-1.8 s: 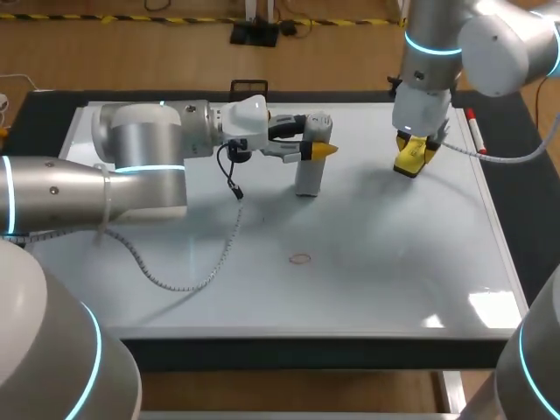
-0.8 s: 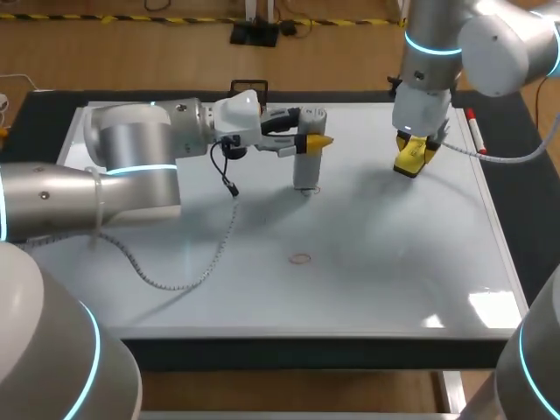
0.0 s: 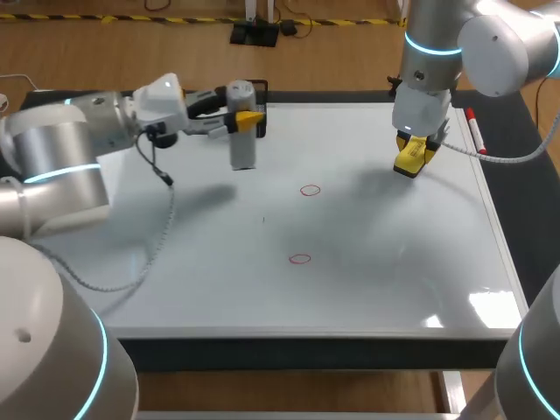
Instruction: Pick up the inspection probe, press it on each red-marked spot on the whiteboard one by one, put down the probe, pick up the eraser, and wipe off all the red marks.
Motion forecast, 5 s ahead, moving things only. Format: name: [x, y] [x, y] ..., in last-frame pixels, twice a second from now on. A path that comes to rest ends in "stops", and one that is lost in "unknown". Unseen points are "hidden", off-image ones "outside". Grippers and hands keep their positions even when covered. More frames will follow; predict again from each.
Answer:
grey inspection probe: [242, 125] [182, 127] [150, 131] [143, 132] stops
yellow whiteboard eraser: [414, 153] [414, 153] [414, 153] [397, 155] [356, 169] [330, 177] [310, 183] [300, 186] [306, 187] [312, 187] [324, 186]
robot's left gripper: [250, 100] [188, 100] [150, 104] stops
robot's right gripper: [417, 153] [416, 153] [416, 153] [403, 153] [357, 167] [317, 183] [301, 185] [299, 189] [302, 192] [307, 192] [327, 188]

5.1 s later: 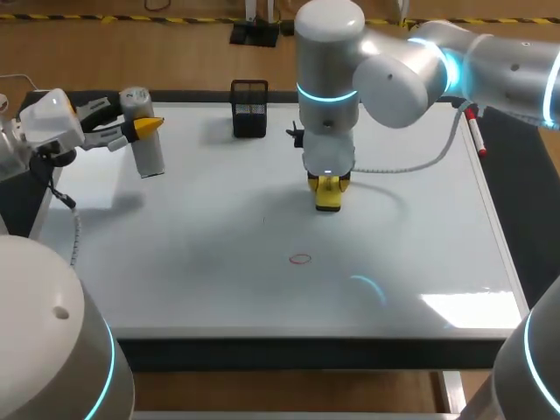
grey inspection probe: [143, 132] [143, 132] [143, 132] [143, 132] [143, 132] [165, 147] [192, 165] [219, 183] [263, 207] [294, 216] [302, 223]
yellow whiteboard eraser: [328, 186] [336, 181] [367, 157] [398, 150] [402, 149] stops
robot's left gripper: [147, 106] [147, 106] [147, 106] [147, 106] [147, 106] [147, 106] [178, 125] [221, 156] [273, 185] [306, 195] [315, 202]
robot's right gripper: [331, 187] [338, 183] [366, 158] [399, 151] [406, 149] stops

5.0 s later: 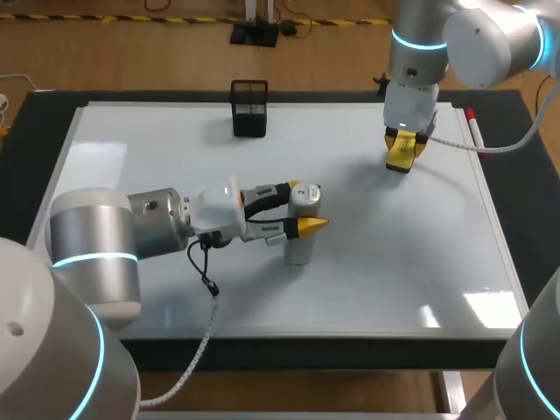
grey inspection probe: [302, 223] [306, 226] [307, 226] [306, 226] [305, 225] [290, 216] [254, 195] [218, 182] [182, 184] [177, 186] [175, 186]
yellow whiteboard eraser: [403, 149] [403, 149] [403, 149] [403, 149] [403, 149] [403, 149] [403, 149] [403, 149] [403, 149] [403, 149] [393, 156]
robot's left gripper: [315, 202] [319, 206] [321, 207] [318, 209] [318, 209] [309, 197] [271, 173] [222, 155] [187, 160] [180, 162] [180, 162]

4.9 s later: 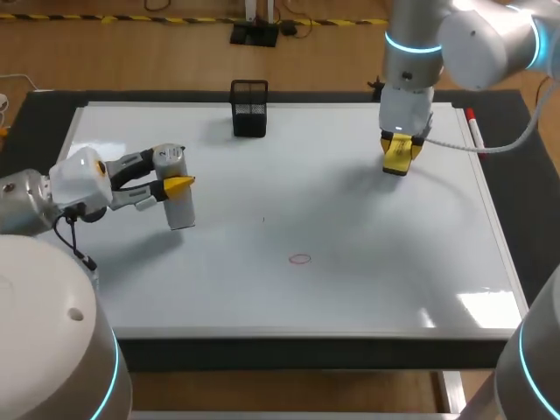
yellow whiteboard eraser: [399, 151] [371, 176] [335, 209] [309, 234] [302, 241] [296, 246] [289, 251] [282, 257] [293, 260] [318, 260] [328, 255]
robot's right gripper: [402, 152] [373, 176] [335, 210] [308, 235] [302, 242] [298, 244] [281, 256] [279, 260] [295, 261] [320, 262] [329, 257]

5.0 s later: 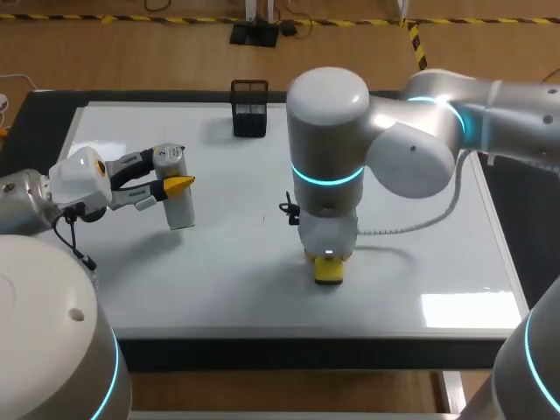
yellow whiteboard eraser: [328, 255] [329, 245] [328, 225] [322, 192] [316, 159] [310, 133] [308, 121] stops
robot's right gripper: [329, 257] [330, 239] [331, 239] [321, 195] [317, 155] [311, 132] [309, 121] [306, 121] [308, 120] [308, 124] [317, 121]

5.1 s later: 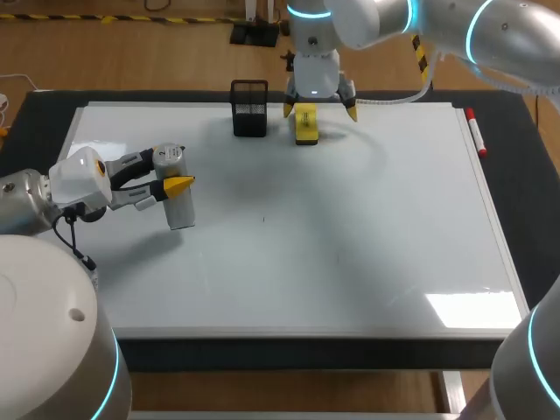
grey inspection probe: [175, 186] [175, 186] [175, 186] [175, 186] [179, 176] [187, 158] [194, 140] [206, 104] [221, 62] [235, 51] [240, 52]
robot's left gripper: [179, 162] [179, 162] [179, 162] [179, 162] [179, 162] [180, 162] [196, 130] [214, 76] [228, 34] [242, 26] [247, 28]
robot's right gripper: [321, 119] [340, 103] [358, 92] [373, 85] [378, 88] stops

